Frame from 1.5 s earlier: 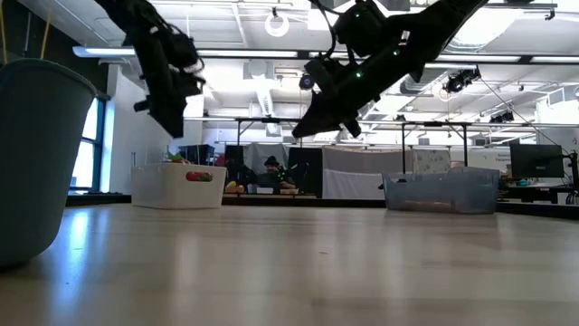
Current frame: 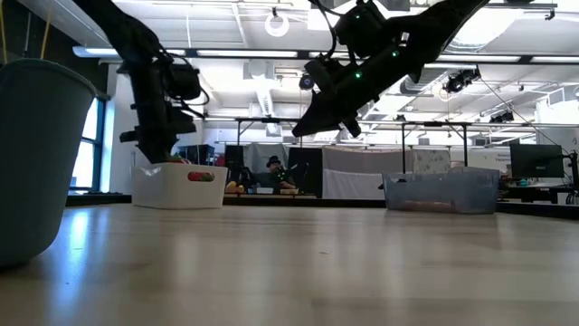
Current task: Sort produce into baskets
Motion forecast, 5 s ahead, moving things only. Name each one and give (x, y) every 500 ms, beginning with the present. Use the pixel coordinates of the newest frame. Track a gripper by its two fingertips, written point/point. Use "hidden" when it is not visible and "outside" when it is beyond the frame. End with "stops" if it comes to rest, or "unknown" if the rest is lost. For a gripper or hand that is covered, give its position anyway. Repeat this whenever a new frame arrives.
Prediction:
robot's left gripper: (164, 175)/(164, 175) (178, 151)/(178, 151) (180, 167)/(180, 167) (178, 170)/(178, 170) (219, 122)/(219, 122) (236, 94)/(236, 94) (224, 105)/(224, 105) (198, 124)/(198, 124) (194, 118)/(194, 118) (183, 111)/(183, 111) (159, 96)/(159, 96)
robot's right gripper: (293, 135)/(293, 135) (293, 135)/(293, 135) (293, 135)/(293, 135) (293, 135)/(293, 135) (296, 107)/(296, 107) (330, 94)/(330, 94) (385, 99)/(385, 99) (419, 114)/(419, 114) (434, 114)/(434, 114) (444, 113)/(444, 113) (444, 110)/(444, 110)

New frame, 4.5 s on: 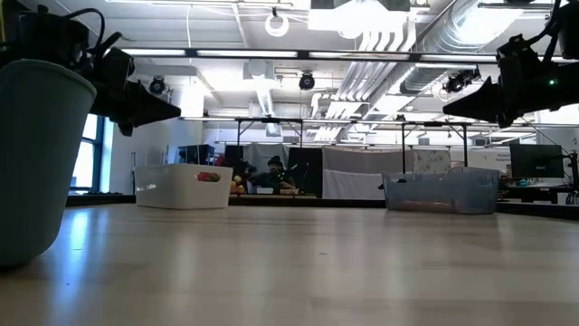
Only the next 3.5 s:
robot's left gripper: (183, 111)/(183, 111) (159, 96)/(159, 96) (159, 104)/(159, 104) stops

